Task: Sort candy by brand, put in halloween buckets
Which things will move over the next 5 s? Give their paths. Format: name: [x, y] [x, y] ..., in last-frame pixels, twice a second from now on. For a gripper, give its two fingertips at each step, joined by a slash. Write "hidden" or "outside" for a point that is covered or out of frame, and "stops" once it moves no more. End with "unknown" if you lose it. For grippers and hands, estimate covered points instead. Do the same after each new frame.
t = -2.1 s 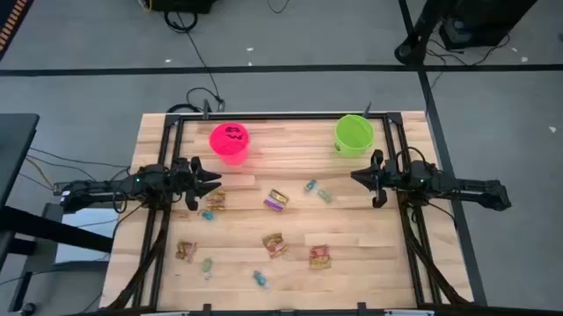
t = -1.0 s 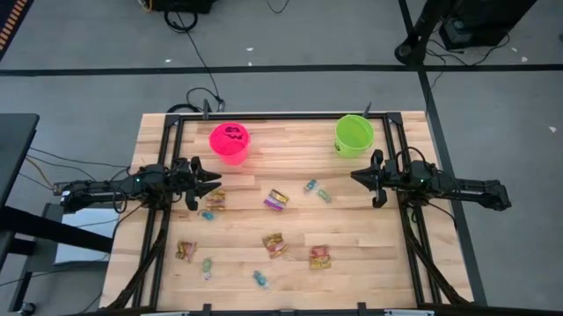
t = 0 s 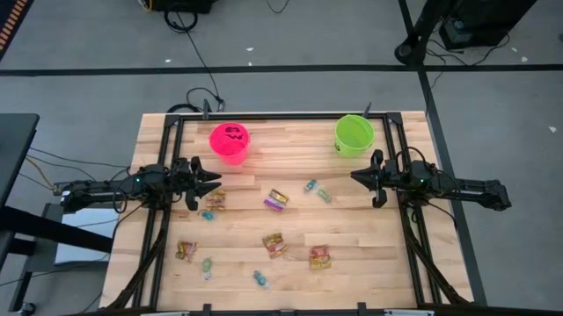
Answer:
robot's left gripper: [221, 178]/[221, 185] [221, 178]/[221, 185] [221, 178]/[221, 185] [220, 172]/[220, 180] [215, 159]/[216, 167] [215, 154]/[218, 161] stops
robot's right gripper: [351, 176]/[351, 173] [351, 176]/[351, 173] [351, 176]/[351, 173] [352, 172]/[352, 170] [353, 164]/[353, 161] [319, 162]/[320, 159] [316, 174]/[317, 171] [324, 188]/[326, 184] [321, 198]/[327, 187] [321, 201]/[327, 191] [321, 198]/[324, 193]

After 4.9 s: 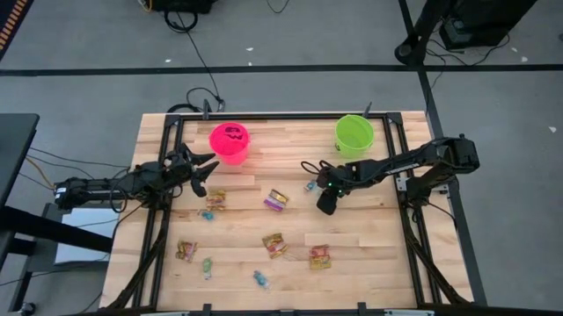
robot's left gripper: [216, 155]/[219, 163] [216, 155]/[219, 163] [216, 155]/[219, 163] [217, 158]/[220, 165] [217, 159]/[220, 166] [217, 158]/[220, 166] [225, 164]/[227, 172] [246, 168]/[249, 176] [266, 183]/[267, 192] [272, 190]/[270, 206] [275, 185]/[272, 201]
robot's right gripper: [320, 199]/[325, 192] [321, 196]/[321, 195] [320, 180]/[320, 179] [343, 132]/[343, 132] [354, 122]/[355, 122] [349, 127]/[355, 121] [298, 138]/[302, 130] [293, 126]/[297, 116] [302, 131]/[305, 121] [315, 128]/[318, 117] [318, 133]/[320, 123]

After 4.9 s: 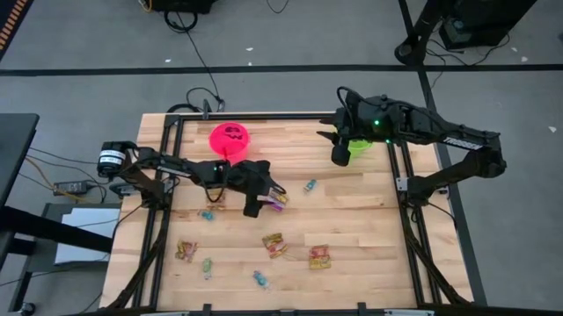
purple and gold candy packet: [276, 200] [276, 200] [276, 200] [278, 195] [271, 172] [251, 152] hidden hidden hidden [232, 147] [232, 147]
robot's left gripper: [278, 187]/[274, 202] [272, 194]/[268, 208] [275, 191]/[273, 203] [274, 195]/[274, 196] [270, 176]/[270, 176] [243, 144]/[243, 145] [226, 136]/[226, 136] [227, 137]/[230, 143] [258, 159]/[261, 168] [259, 164]/[262, 173] [259, 164]/[262, 173]
robot's right gripper: [318, 133]/[320, 123] [317, 133]/[320, 123] [317, 134]/[320, 124] [316, 139]/[319, 128] [319, 137]/[322, 126] [321, 136]/[324, 125] [320, 136]/[324, 126] [320, 136]/[324, 126] [322, 167]/[324, 158] [319, 180]/[318, 171] [316, 186]/[314, 171]

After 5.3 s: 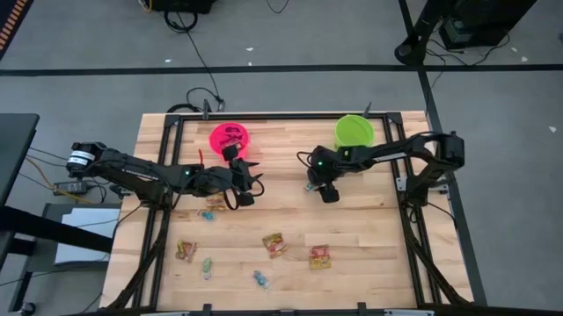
blue wrapped candy: [310, 185] [310, 185] [310, 182] [320, 156] [333, 145] [346, 133] hidden hidden hidden hidden hidden
robot's left gripper: [259, 164]/[262, 173] [259, 164]/[262, 173] [259, 164]/[262, 173] [259, 164]/[262, 173] [259, 164]/[262, 173] [259, 164]/[262, 173] [259, 164]/[262, 173] [259, 164]/[262, 173] [241, 174]/[244, 183] [210, 180]/[214, 188] [211, 176]/[216, 184]
robot's right gripper: [314, 192]/[311, 178] [312, 191]/[310, 182] [312, 184]/[312, 183] [326, 153]/[326, 152] [344, 141]/[344, 141] [355, 131]/[355, 130] [357, 129]/[358, 127] [353, 132]/[359, 124] [339, 136]/[344, 128] [336, 135]/[340, 127] [327, 148]/[330, 139]

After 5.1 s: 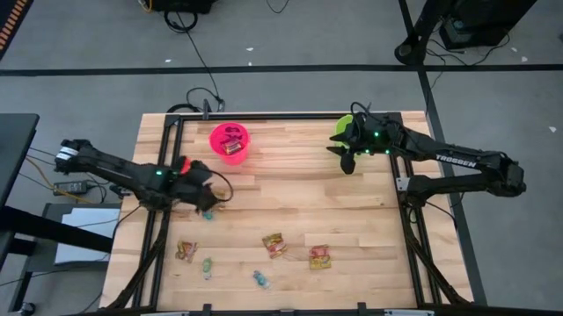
gold and red candy packet: [216, 200] [216, 200] [216, 200] [217, 201] [219, 203] [221, 205] [229, 206] [229, 208] [231, 206] [234, 204] [239, 201]
robot's left gripper: [205, 175]/[211, 183] [201, 181]/[207, 188] [202, 185]/[207, 191] [205, 191]/[211, 196] [211, 194]/[217, 198] [211, 198]/[216, 202] [215, 198]/[221, 202] [216, 199]/[220, 206] [219, 203]/[221, 211] [225, 204]/[225, 205] [230, 200]/[230, 201]

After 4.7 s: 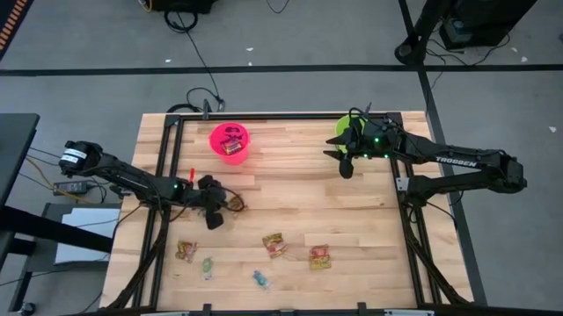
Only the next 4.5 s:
gold and red candy packet: [236, 204] [241, 198] [243, 185] [238, 168] [234, 152] [230, 142] [230, 146] stops
robot's left gripper: [227, 204]/[227, 204] [234, 197]/[234, 198] [235, 181]/[235, 181] [231, 164]/[231, 164] [226, 149]/[226, 149] [219, 135]/[219, 135] [221, 133]/[224, 135] [241, 160]/[245, 167] [254, 192]/[256, 199] [267, 221]/[267, 229]
robot's right gripper: [323, 152]/[326, 143] [323, 155]/[325, 145] [324, 156]/[326, 146] [324, 156]/[326, 147] [325, 157]/[327, 147] [325, 158]/[328, 148] [326, 159]/[328, 149] [326, 155]/[329, 145] [323, 166]/[325, 156] [318, 187]/[319, 177]

